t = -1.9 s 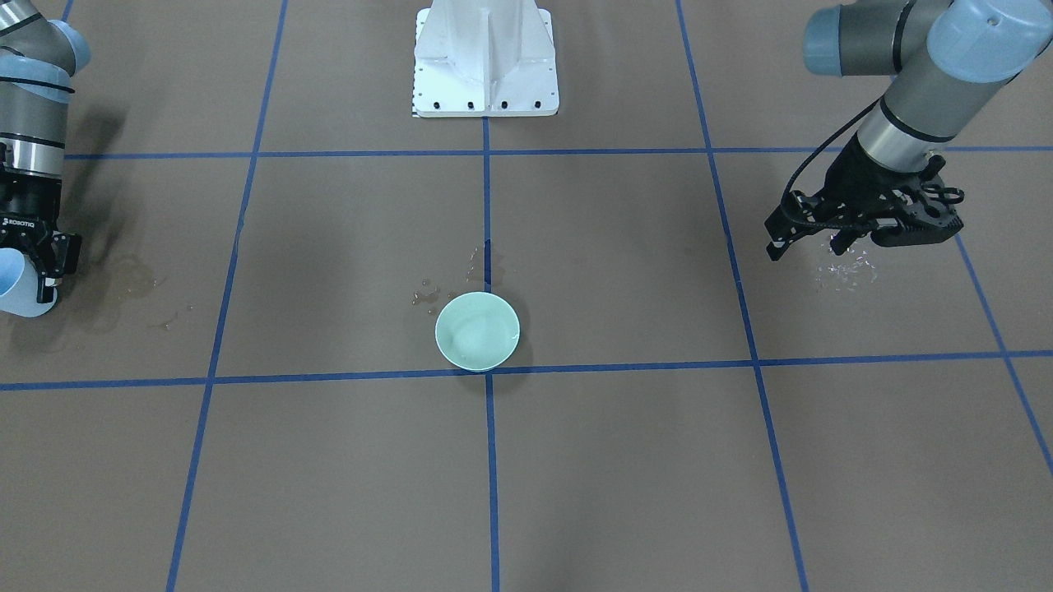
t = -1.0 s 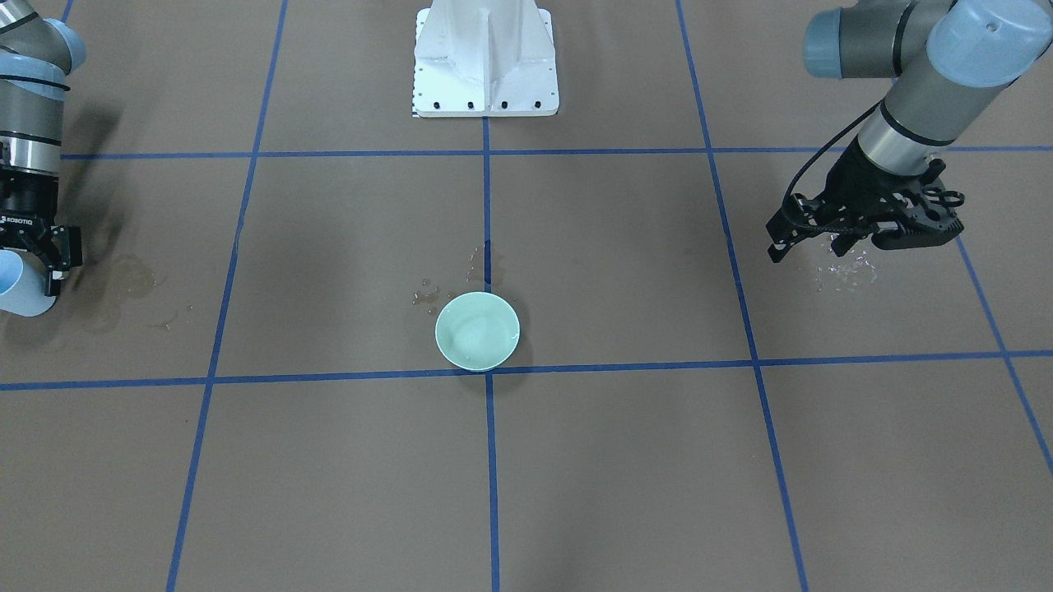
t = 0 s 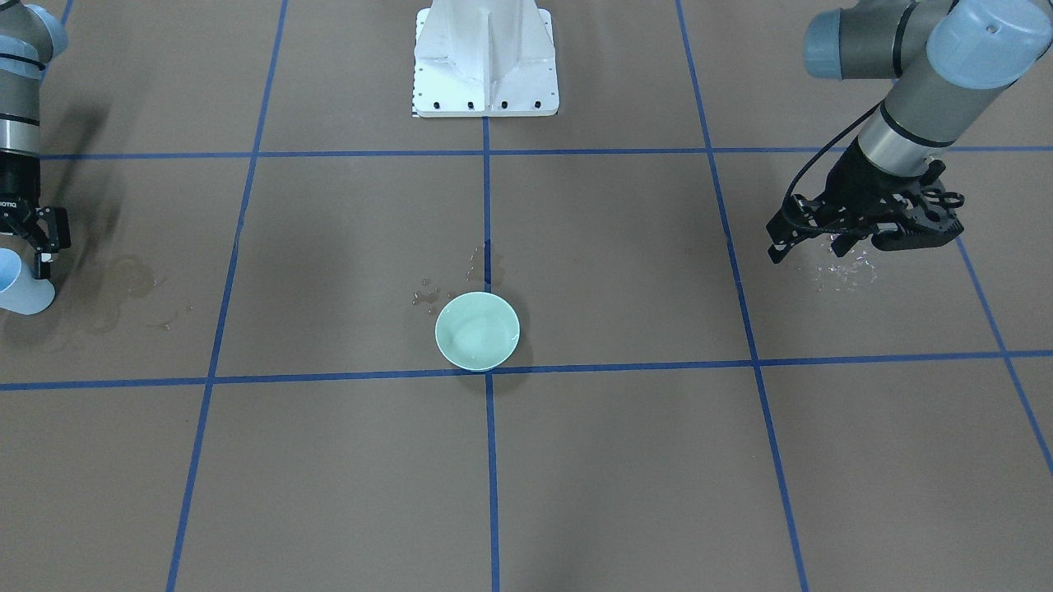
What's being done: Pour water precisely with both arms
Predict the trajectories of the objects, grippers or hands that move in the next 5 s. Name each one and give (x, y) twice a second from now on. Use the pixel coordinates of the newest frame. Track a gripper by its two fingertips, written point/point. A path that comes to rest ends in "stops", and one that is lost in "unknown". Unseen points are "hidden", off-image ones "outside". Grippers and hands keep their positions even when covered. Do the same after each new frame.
robot's left gripper: (833, 254)/(774, 258) (833, 253)/(774, 258) (832, 252)/(774, 257) (832, 252)/(773, 256) (829, 252)/(770, 257) (799, 253)/(741, 257) (708, 262)/(651, 270) (616, 290)/(555, 300) (564, 315)/(505, 322) (541, 310)/(484, 316) (539, 322)/(488, 329)
robot's right gripper: (35, 280)/outside (40, 277)/outside (29, 267)/outside (28, 256)/outside (41, 239)/outside (20, 241)/outside outside outside outside outside outside

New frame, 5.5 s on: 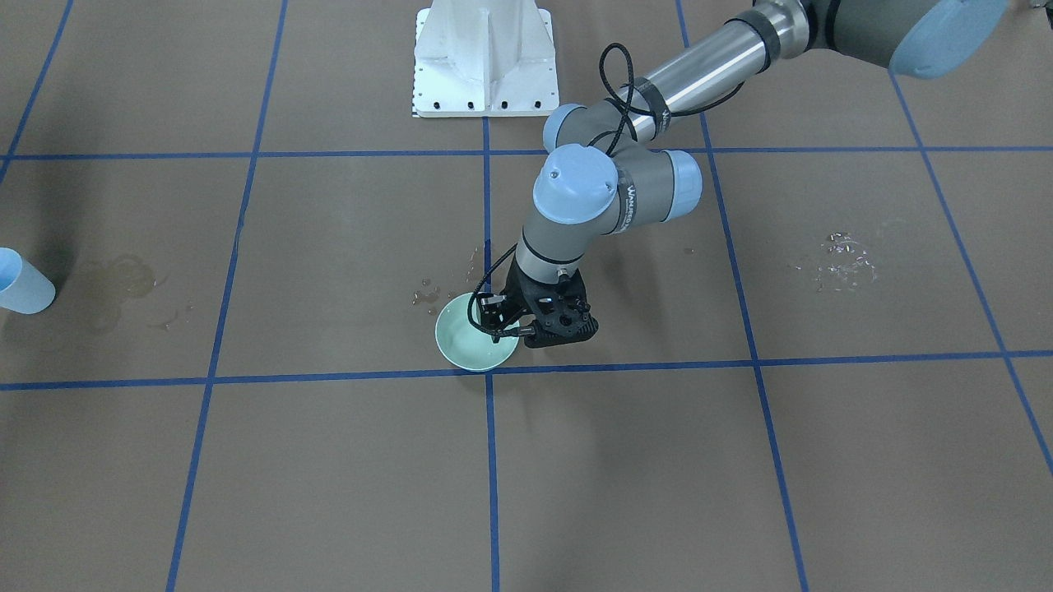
mint green bowl: (477, 331) (476, 341) (557, 317) (646, 289) (735, 261) (779, 274) (818, 291) stops
robot's left gripper: (535, 335)/(496, 340) (519, 340)/(505, 342) (523, 331)/(522, 331) (649, 284)/(648, 284) (768, 260)/(767, 260) (828, 278)/(827, 278) (848, 291)/(847, 291) (850, 293)/(849, 293) (873, 291)/(837, 294) (946, 278)/(887, 279) outside/(1033, 242)

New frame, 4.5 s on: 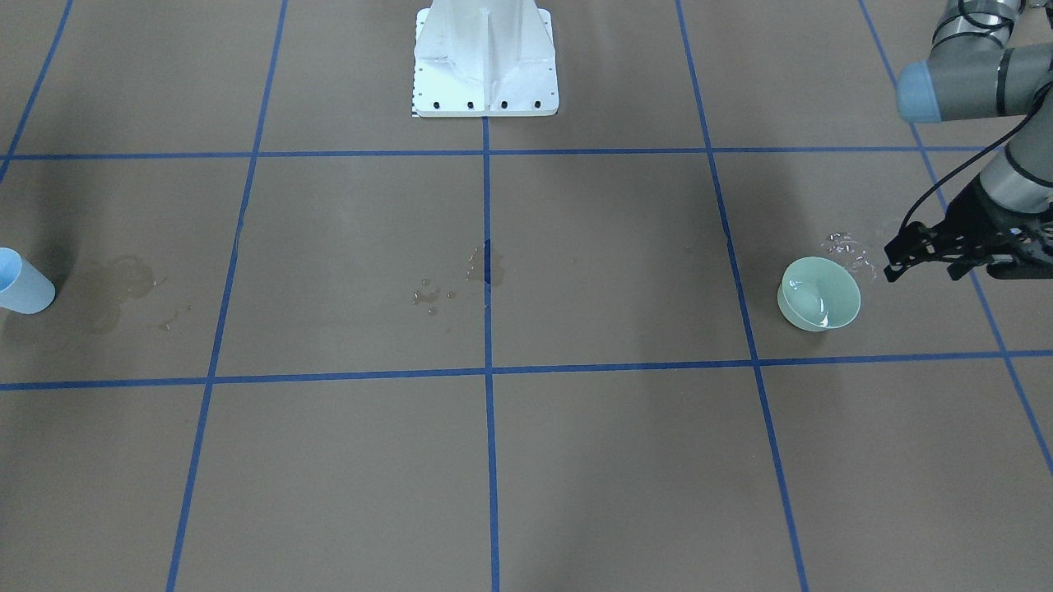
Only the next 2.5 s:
robot's left gripper: (947, 278)/(888, 278) outside/(1035, 241) outside outside stops

